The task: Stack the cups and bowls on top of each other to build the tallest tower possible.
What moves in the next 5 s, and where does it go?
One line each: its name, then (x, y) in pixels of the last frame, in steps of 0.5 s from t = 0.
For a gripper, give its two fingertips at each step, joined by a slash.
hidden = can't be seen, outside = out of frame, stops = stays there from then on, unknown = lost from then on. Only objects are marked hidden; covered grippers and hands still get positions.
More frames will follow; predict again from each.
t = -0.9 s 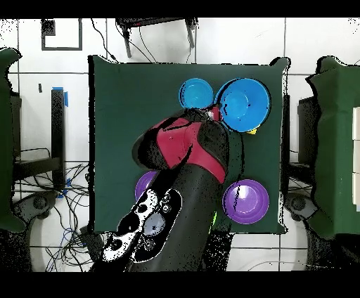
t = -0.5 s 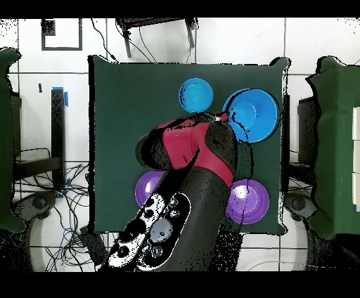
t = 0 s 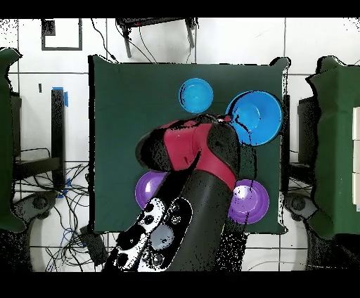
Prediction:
large blue bowl: (254, 118) (240, 115) (232, 116) (230, 117) (229, 114) (226, 109) (225, 103) (224, 98) (222, 94) (219, 92) (213, 93)
gripper: (230, 115)/(230, 115) (216, 114)/(216, 114) (205, 115)/(205, 115) (204, 117)/(204, 117) (204, 117)/(204, 117) (201, 112)/(201, 112) (197, 106)/(197, 106) (197, 102)/(197, 102) (195, 97)/(195, 97) (193, 95)/(193, 95) (187, 96)/(187, 96)

